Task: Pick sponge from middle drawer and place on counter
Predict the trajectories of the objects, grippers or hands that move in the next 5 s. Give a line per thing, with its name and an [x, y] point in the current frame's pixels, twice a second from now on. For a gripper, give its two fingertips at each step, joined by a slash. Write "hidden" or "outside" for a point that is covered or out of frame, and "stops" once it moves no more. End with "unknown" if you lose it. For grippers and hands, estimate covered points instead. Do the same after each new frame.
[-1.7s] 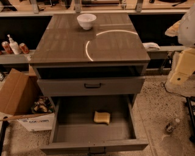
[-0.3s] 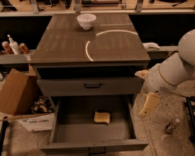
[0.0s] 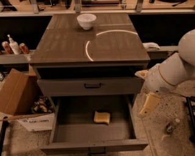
robot gripper: [135, 74]/[139, 116] [130, 79]/[135, 119] [126, 85]/[130, 122] [122, 90]/[126, 124] [122, 94]/[125, 126] [117, 97]/[119, 127] [112, 99]/[114, 128] [108, 101]/[110, 129] [106, 102]/[107, 130] [104, 103]/[104, 130] [102, 107]/[102, 126]

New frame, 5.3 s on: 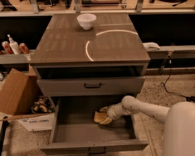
yellow sponge: [102, 118] [101, 117] [103, 119] [106, 120] [108, 121] [110, 117] [112, 108] [112, 108] [114, 104] [115, 97] [116, 88]
robot gripper: [100, 111]/[100, 123] [99, 111]/[100, 122] [100, 112]/[102, 124] [103, 114]/[105, 126] [105, 115]/[108, 127] [106, 110]/[109, 123] [108, 101]/[112, 115] [108, 101]/[112, 115] [109, 96]/[114, 111] [110, 88]/[115, 105] [110, 79]/[116, 96]

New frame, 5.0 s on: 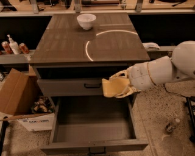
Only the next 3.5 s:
yellow sponge: [116, 88] [118, 69] [120, 42] [120, 31] [117, 28] [115, 31] [112, 33] [108, 41]
robot gripper: [110, 79]/[116, 96] [112, 60]/[117, 77] [115, 34]/[118, 51] [116, 22]/[116, 40] [115, 20]/[113, 36] [112, 22]/[111, 37] [110, 24]/[108, 39] [115, 17]/[109, 47]

